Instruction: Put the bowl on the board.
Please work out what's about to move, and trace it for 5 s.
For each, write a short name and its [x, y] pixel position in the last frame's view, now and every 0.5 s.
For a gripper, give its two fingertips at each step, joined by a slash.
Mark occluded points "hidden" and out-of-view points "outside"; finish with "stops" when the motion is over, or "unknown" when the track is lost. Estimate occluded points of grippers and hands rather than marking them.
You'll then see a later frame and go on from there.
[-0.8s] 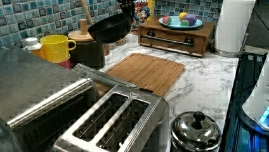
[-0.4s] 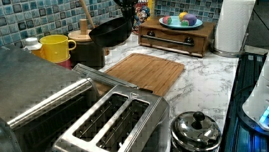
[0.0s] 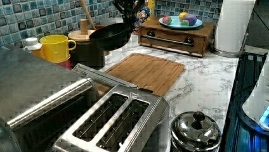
black bowl: [111, 37] [135, 46] [155, 54] [154, 55] stops
black robot gripper: [129, 33]/[131, 33] [152, 42]/[154, 42] [170, 51]/[172, 51] [168, 53]/[172, 54] [161, 55]/[170, 55] [159, 51]/[170, 50] stops

